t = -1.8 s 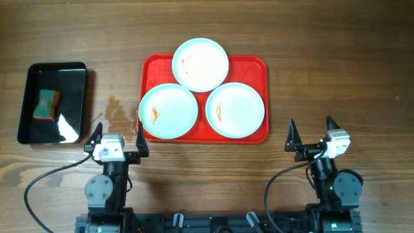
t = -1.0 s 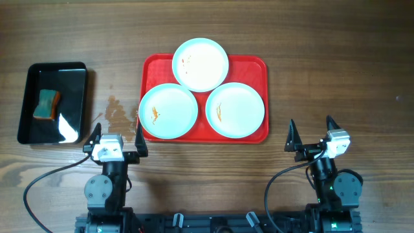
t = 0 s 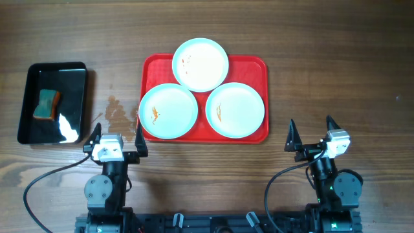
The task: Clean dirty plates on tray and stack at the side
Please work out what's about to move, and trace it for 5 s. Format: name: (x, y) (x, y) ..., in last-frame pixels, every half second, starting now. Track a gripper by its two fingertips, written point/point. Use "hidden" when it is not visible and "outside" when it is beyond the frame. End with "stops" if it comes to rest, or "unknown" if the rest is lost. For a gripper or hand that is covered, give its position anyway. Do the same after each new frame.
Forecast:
robot's left gripper: (100, 125)/(136, 124) (100, 125)/(136, 124) (100, 125)/(136, 124) (100, 125)/(136, 124) (100, 125)/(136, 124) (112, 123)/(146, 126) (151, 130)/(172, 159) (84, 119)/(113, 98) (14, 102)/(44, 82) (30, 106)/(49, 96) (42, 103)/(63, 101)

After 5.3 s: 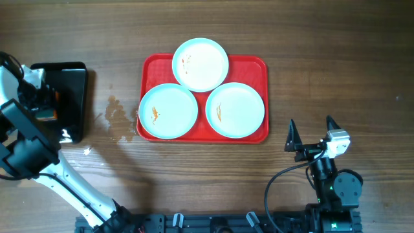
green and orange sponge: (47, 106) (50, 102) (46, 76) (60, 106) (65, 112) (67, 113) (66, 113) (67, 113) (66, 103) (65, 81) (57, 76)
robot's left gripper: (41, 109)/(58, 107) (55, 105)/(55, 105) (48, 80)/(48, 80) (61, 109)/(64, 108) (50, 105)/(66, 97) (68, 105)/(68, 104) (56, 121)/(81, 105) (58, 112)/(70, 104) (68, 113)/(68, 113) (64, 81)/(65, 81) (40, 77)/(40, 77)

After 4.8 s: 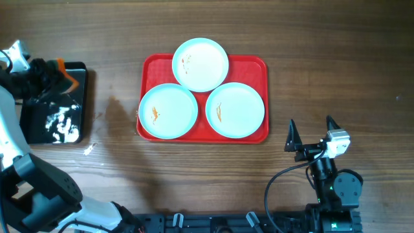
green and orange sponge: (65, 76) (46, 76) (27, 76) (31, 79) (50, 84) (68, 89) (78, 87) (89, 82) (91, 77) (75, 76) (67, 73)
black water tray: (53, 103) (53, 103) (53, 103) (53, 103) (53, 103) (53, 103) (58, 103) (67, 102) (75, 100) stops
robot's left gripper: (61, 75)/(61, 75) (38, 74)/(38, 74) (20, 77)/(20, 77) (21, 80)/(21, 80) (49, 83)/(49, 83) (65, 91)/(65, 91) (81, 87)/(81, 87) (87, 82)/(87, 82) (96, 77)/(97, 77) (72, 77)/(72, 77) (62, 100)/(62, 100)

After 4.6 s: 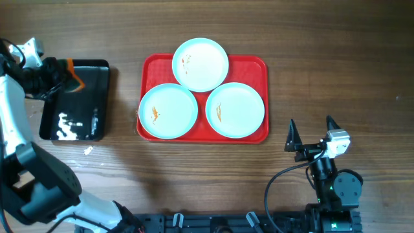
green and orange sponge: (72, 76) (66, 72) (60, 69) (54, 66) (57, 65) (60, 63) (44, 51) (41, 51) (47, 56) (56, 64) (66, 72)
robot's left gripper: (69, 75)/(69, 75) (62, 99)/(62, 99) (63, 71)/(63, 71) (54, 67)/(54, 67) (54, 67)/(54, 67) (33, 51)/(33, 51) (53, 61)/(53, 61) (45, 56)/(46, 56) (45, 59)/(45, 59) (33, 44)/(34, 44) (39, 51)/(39, 51)

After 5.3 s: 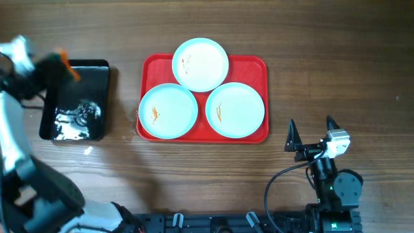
green and orange sponge: (64, 67) (73, 45) (131, 71) (172, 100) (172, 107) (168, 107) (167, 107) (166, 107) (169, 107) (177, 109) (178, 103)
robot's left gripper: (65, 69)/(65, 68) (62, 65)/(63, 65) (149, 70)/(149, 70) (180, 104)/(180, 104) (171, 106)/(172, 106) (170, 106)/(170, 106) (168, 106)/(168, 106) (167, 106)/(167, 106) (167, 104)/(168, 104) (181, 108)/(181, 108) (157, 105)/(157, 105)
robot's right gripper: (292, 120)/(327, 116) (292, 120)/(327, 116) (292, 120)/(327, 116) (292, 120)/(327, 116) (274, 149)/(282, 126) (237, 101)/(261, 99) (191, 93)/(202, 91) (192, 97)/(197, 97) (193, 104)/(197, 104) (196, 106)/(196, 106) (200, 111)/(200, 111)

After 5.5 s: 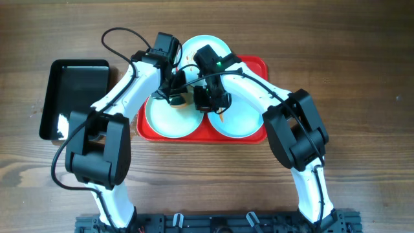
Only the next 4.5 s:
green and orange sponge: (178, 96) (160, 111) (172, 114) (165, 112) (152, 102) (147, 94) (142, 96) stops
pale blue plate: (174, 111) (174, 111) (176, 110) (175, 108) (180, 99) (192, 90) (196, 86) (198, 74) (194, 85) (250, 78)
robot's left gripper: (178, 92)/(178, 92) (160, 105)/(160, 105) (172, 115)/(172, 115) (165, 115)/(165, 115) (155, 88)/(155, 88) (145, 95)/(146, 95) stops
robot's right gripper: (202, 112)/(203, 112) (202, 112)/(203, 112) (204, 112)/(204, 112) (204, 112)/(205, 112) (202, 109)/(203, 109) (234, 81)/(234, 81) (217, 82)/(218, 82) (219, 73)/(220, 73) (207, 76)/(208, 76) (266, 75)/(266, 75)

